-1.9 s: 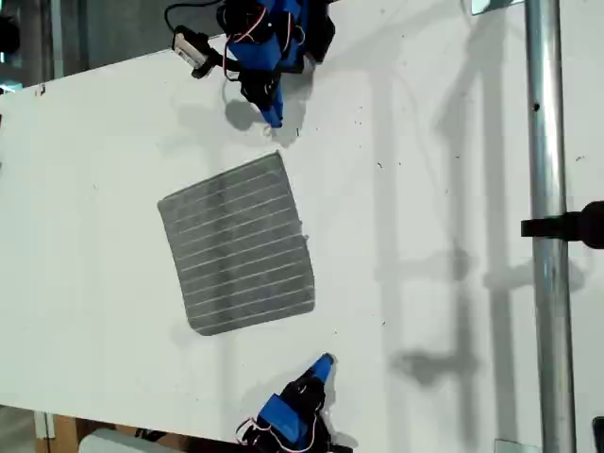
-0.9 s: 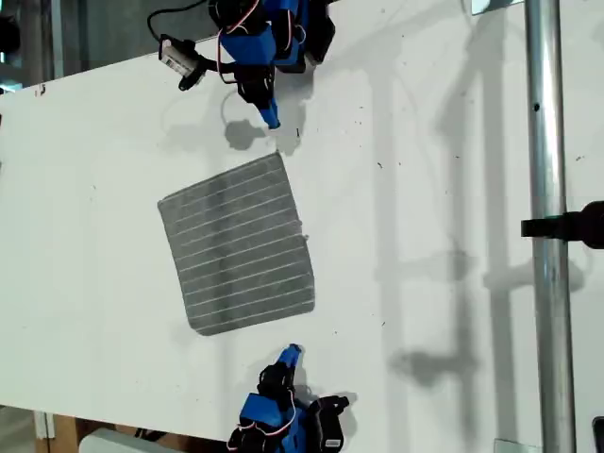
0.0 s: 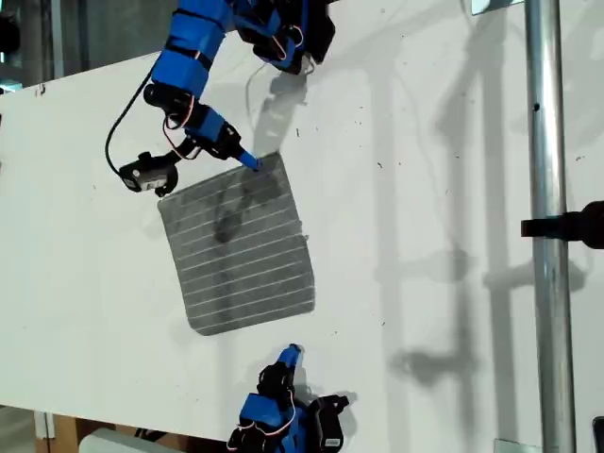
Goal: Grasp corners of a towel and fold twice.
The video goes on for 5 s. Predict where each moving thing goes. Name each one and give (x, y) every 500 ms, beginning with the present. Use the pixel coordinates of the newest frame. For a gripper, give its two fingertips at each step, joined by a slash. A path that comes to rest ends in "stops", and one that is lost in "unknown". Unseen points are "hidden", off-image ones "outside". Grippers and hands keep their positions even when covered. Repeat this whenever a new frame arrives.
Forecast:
gray striped towel: (238, 246) (238, 246) (236, 247) (236, 247) (236, 247) (236, 247) (235, 247) (232, 247) (248, 245) (264, 243) (271, 242)
robot's left gripper: (296, 348)/(296, 348) (296, 348)/(296, 348) (296, 348)/(296, 348) (281, 342)/(281, 342) (267, 313)/(267, 313) (273, 298)/(285, 280) (292, 305)/(309, 278) (291, 297)/(292, 296) (298, 304)/(299, 304) (341, 323)/(341, 322) (268, 308)/(268, 308)
robot's right gripper: (240, 153)/(226, 140) (258, 160)/(244, 145) (261, 169)/(258, 166) (262, 171)/(262, 171) (262, 172)/(262, 171) (262, 172)/(262, 171) (263, 172)/(263, 172) (263, 172)/(263, 172) (283, 163)/(283, 163) (322, 161)/(322, 160) (247, 172)/(247, 172)

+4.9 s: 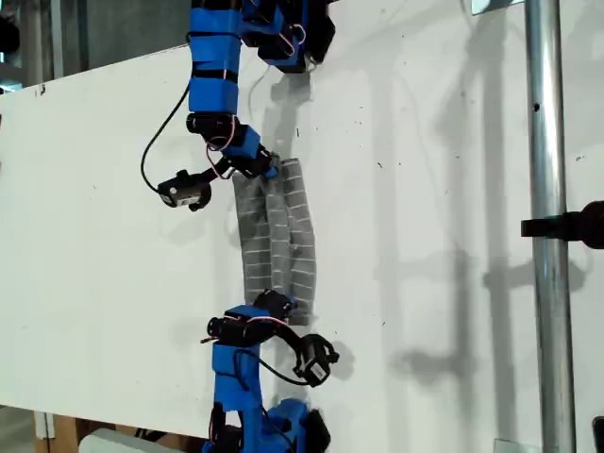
gray striped towel: (276, 242) (259, 245) (247, 247) (251, 246) (252, 246) (252, 246) (252, 248) (253, 253) (253, 258) (256, 218) (262, 197)
robot's left gripper: (292, 311)/(292, 310) (230, 314)/(230, 314) (255, 314)/(256, 314) (272, 312)/(273, 312) (262, 333)/(272, 304) (262, 349)/(264, 331) (294, 342)/(294, 342) stops
robot's right gripper: (270, 172)/(270, 172) (203, 182)/(203, 182) (232, 184)/(232, 183) (251, 183)/(250, 183) (236, 167)/(224, 150) (243, 127)/(241, 104) (263, 123)/(268, 100) (243, 153)/(246, 127) (248, 196)/(253, 173) (250, 165)/(250, 164) (241, 130)/(242, 129)

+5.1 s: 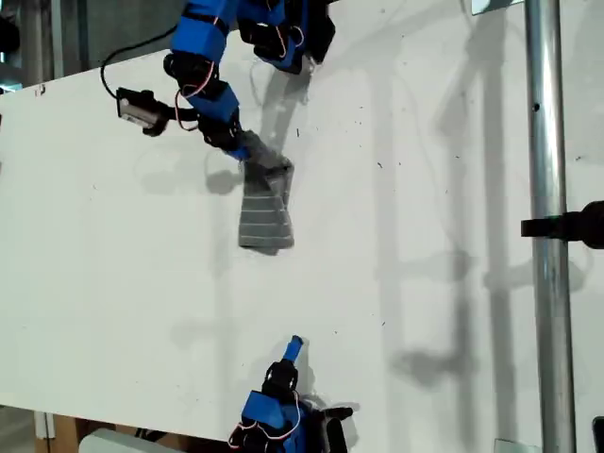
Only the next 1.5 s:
gray striped towel: (264, 194) (264, 210) stops
robot's right gripper: (241, 157)/(241, 156) (254, 222)/(254, 220) (212, 236)/(213, 228) (248, 140)/(248, 140)

